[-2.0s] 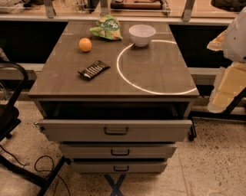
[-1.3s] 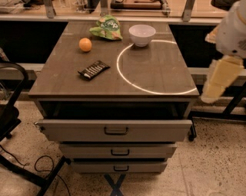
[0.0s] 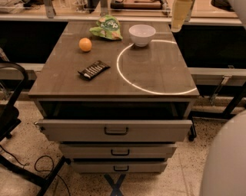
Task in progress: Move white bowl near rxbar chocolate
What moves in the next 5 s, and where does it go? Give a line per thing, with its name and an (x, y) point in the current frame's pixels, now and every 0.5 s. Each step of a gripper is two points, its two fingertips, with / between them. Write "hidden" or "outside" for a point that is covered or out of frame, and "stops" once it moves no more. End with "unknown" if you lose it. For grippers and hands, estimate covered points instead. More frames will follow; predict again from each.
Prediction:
robot gripper: (175, 30)/(178, 2) (174, 33)/(175, 4) (166, 39)/(168, 13) (155, 48)/(157, 21) (149, 53)/(150, 26) (143, 58)/(145, 31) (141, 60)/(143, 33) (139, 52)/(139, 40) (138, 50)/(138, 43) (138, 49)/(138, 42) (138, 47)/(138, 41)

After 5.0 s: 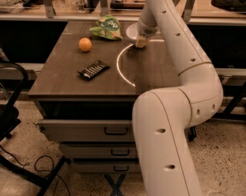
white bowl: (139, 34) (144, 23) (149, 12) (150, 8) (152, 3) (150, 1) (144, 5) (142, 9) (137, 28) (132, 67) (131, 74)
robot gripper: (138, 47)/(138, 41) (144, 36)/(144, 29) (150, 24)/(149, 18) (151, 18)/(150, 11) (153, 11)/(152, 5) (153, 9)/(151, 2) (148, 15)/(147, 8) (148, 22)/(146, 14) (145, 43)/(143, 34) (139, 82)/(137, 73) (136, 94)/(133, 84)

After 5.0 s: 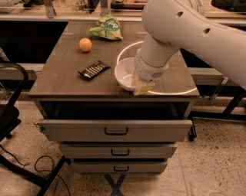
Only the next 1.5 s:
white bowl: (131, 74) (126, 71) (114, 61) (110, 55)
robot gripper: (136, 94)/(133, 84) (133, 89)/(130, 79) (123, 73)/(121, 65) (120, 67)/(118, 59)

